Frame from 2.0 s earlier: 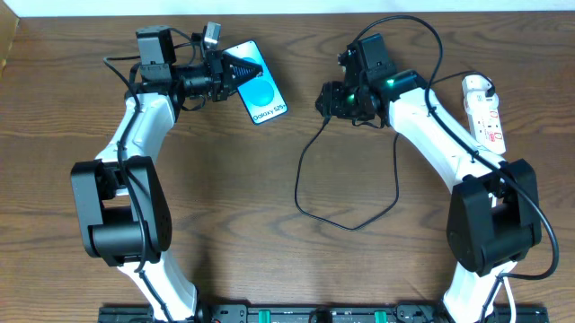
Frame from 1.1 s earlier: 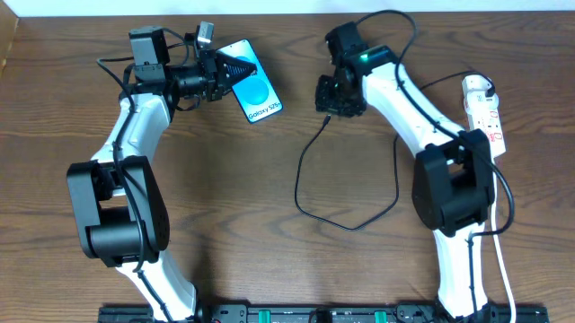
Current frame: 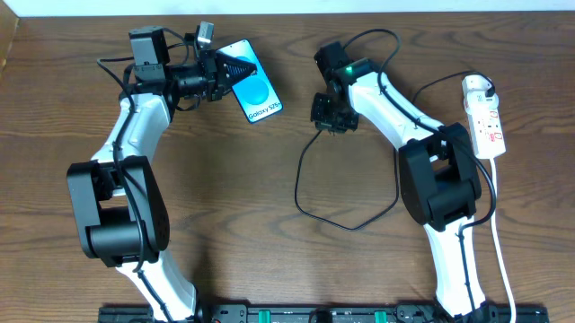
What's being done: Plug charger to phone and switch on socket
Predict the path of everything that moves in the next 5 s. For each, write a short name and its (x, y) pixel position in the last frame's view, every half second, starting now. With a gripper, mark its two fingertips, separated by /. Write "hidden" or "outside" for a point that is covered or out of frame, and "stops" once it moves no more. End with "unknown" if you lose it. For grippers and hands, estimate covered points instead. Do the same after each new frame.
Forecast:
blue-screen Galaxy smartphone: (250, 81) (250, 81) (250, 81) (250, 81) (250, 81) (247, 64) (246, 56) stops
robot's left gripper: (255, 69)/(255, 68) (255, 69)/(255, 68) (255, 69)/(255, 68) (255, 69)/(255, 68) (255, 69)/(255, 68) (252, 48)/(252, 47) (252, 44)/(252, 43) stops
robot's right gripper: (314, 126)/(322, 128) (311, 127)/(319, 128) (314, 127)/(314, 127) (308, 120)/(308, 120) (317, 93)/(317, 93) (314, 105)/(314, 105) (296, 115)/(296, 115) (286, 116)/(286, 116) (283, 112)/(283, 112) (280, 112)/(280, 112) (278, 110)/(278, 110)

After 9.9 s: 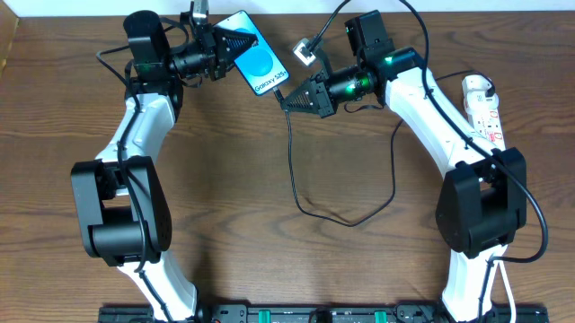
blue-screen Galaxy smartphone: (251, 53) (249, 52) (246, 50) (243, 48) (242, 46) (242, 46) (243, 49) (246, 55) (256, 91) (270, 118) (284, 144)
black charger cable: (392, 154) (392, 154) (391, 153) (390, 151) (389, 151) (389, 151) (389, 152) (389, 153) (390, 163) (398, 172) (405, 180)
robot's left gripper: (257, 42)/(257, 41) (255, 41)/(255, 40) (254, 39)/(254, 38) (250, 37)/(250, 36) (248, 35)/(248, 35) (249, 36)/(249, 35) (250, 39)/(250, 38) (253, 45)/(253, 44) (260, 80)/(260, 80) (287, 108)/(288, 108) (290, 136)/(291, 136)
robot's right gripper: (281, 105)/(281, 105) (280, 102)/(280, 102) (279, 100)/(279, 100) (276, 96)/(276, 96) (274, 90)/(274, 90) (274, 90)/(274, 90) (276, 96)/(276, 96) (301, 86)/(304, 86) (318, 91)/(325, 91) (321, 96)/(330, 96) (323, 98)/(332, 98)

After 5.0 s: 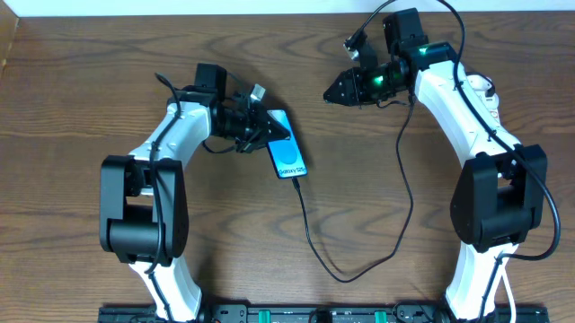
blue-screen Galaxy smartphone: (284, 144) (288, 149) (292, 153) (294, 152) (296, 156) (294, 156) (293, 157) (293, 158) (289, 159) stops
robot's left gripper: (290, 136)/(291, 136) (292, 144)/(293, 144) (298, 148)/(299, 148) (298, 145)/(299, 144) (298, 151)/(299, 150) (295, 153)/(301, 147) (291, 156)/(302, 145) (282, 163)/(295, 150) (273, 164)/(288, 153) (265, 166)/(282, 155) (250, 165)/(268, 156)

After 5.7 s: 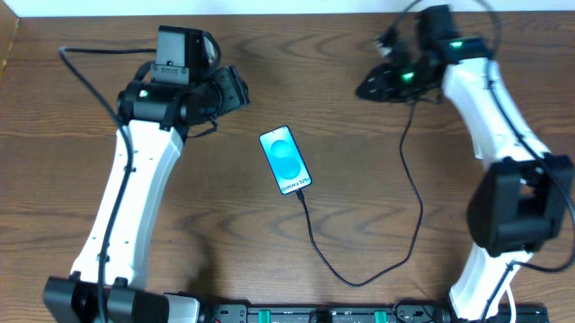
robot's left gripper: (221, 95)/(248, 84) (205, 94)/(244, 78) stops
robot's right gripper: (359, 92)/(367, 93) (463, 77)/(470, 81) (528, 88)/(528, 88) (513, 101)/(513, 101) (506, 107)/(506, 107) (506, 108)/(506, 108) (503, 106)/(503, 106) (495, 115)/(495, 115) (493, 111)/(493, 111) stops

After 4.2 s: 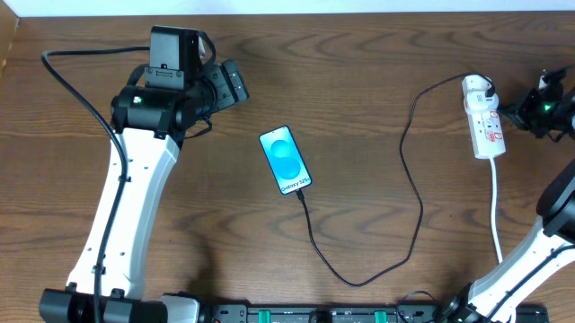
robot's right gripper: (490, 109)/(490, 109) (490, 108)/(490, 108) (491, 108)/(491, 108) (489, 107)/(489, 107) (486, 110)/(486, 110) (485, 110)/(485, 110) (484, 111)/(484, 111) (484, 112)/(484, 112) (483, 112)/(483, 112) (481, 117)/(481, 117) (485, 118)/(485, 118)

